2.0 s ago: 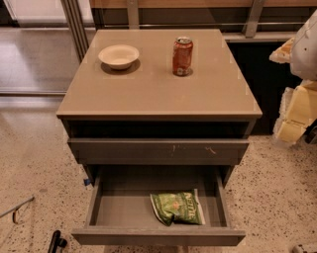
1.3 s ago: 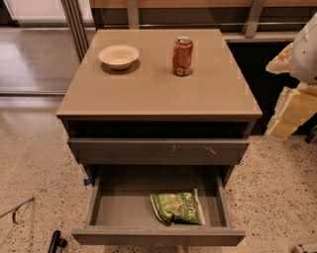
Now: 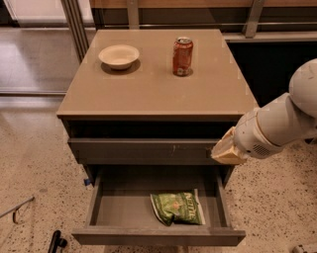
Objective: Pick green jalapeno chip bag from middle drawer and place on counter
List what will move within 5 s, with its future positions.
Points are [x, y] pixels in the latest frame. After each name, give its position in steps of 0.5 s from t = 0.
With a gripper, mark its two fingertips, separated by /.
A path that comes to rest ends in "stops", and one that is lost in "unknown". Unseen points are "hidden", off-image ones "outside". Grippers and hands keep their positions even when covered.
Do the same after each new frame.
robot gripper: [212, 157]/[212, 151] [210, 163]/[210, 157] [204, 172]/[204, 166] [196, 184]/[196, 178] [189, 195]/[188, 189] [187, 199]/[187, 194] [185, 203]/[185, 198] [182, 205]/[181, 197] [177, 209]/[178, 190] [173, 215]/[174, 187] [168, 221]/[170, 184]

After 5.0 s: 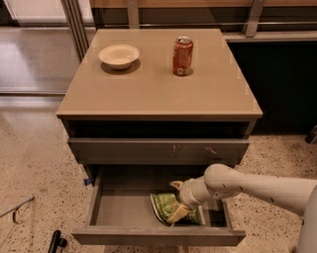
green jalapeno chip bag: [178, 208] [178, 208] [178, 209] [178, 210] [178, 209] [181, 208] [181, 203] [183, 200] [186, 194] [186, 184] [190, 176]
robot gripper: [168, 221]/[170, 184] [168, 225]/[170, 186] [168, 224]/[169, 191] [167, 221]/[168, 196] [166, 213]/[168, 201] [169, 211]/[172, 201] [170, 205]/[172, 195] [172, 203]/[174, 193] [175, 195]/[179, 185] [175, 184]/[180, 174] [180, 175]/[185, 164]

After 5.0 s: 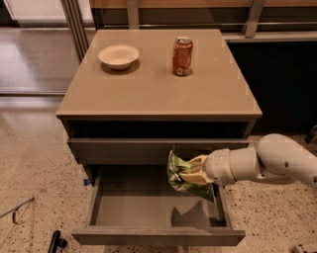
green jalapeno chip bag: [190, 176] [200, 153] [209, 125] [201, 110] [194, 96] [179, 80] [180, 81] [184, 75] [188, 72] [187, 74] [187, 77]
robot gripper: [180, 175]/[185, 164] [192, 149]/[198, 139] [202, 119]/[208, 109] [194, 105]/[201, 94] [187, 90]/[194, 79] [172, 75]/[179, 64] [173, 75]/[180, 64] [175, 70]/[183, 59] [179, 66]/[185, 55] [178, 66]/[184, 57] [176, 69]/[182, 60]

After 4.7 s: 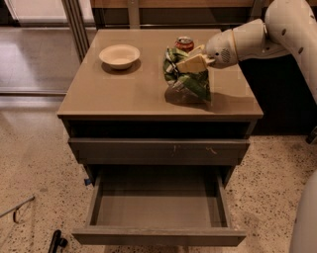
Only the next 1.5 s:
green jalapeno chip bag: [187, 74] [186, 79] stops
robot gripper: [177, 67]/[183, 57] [175, 71]/[181, 62] stops

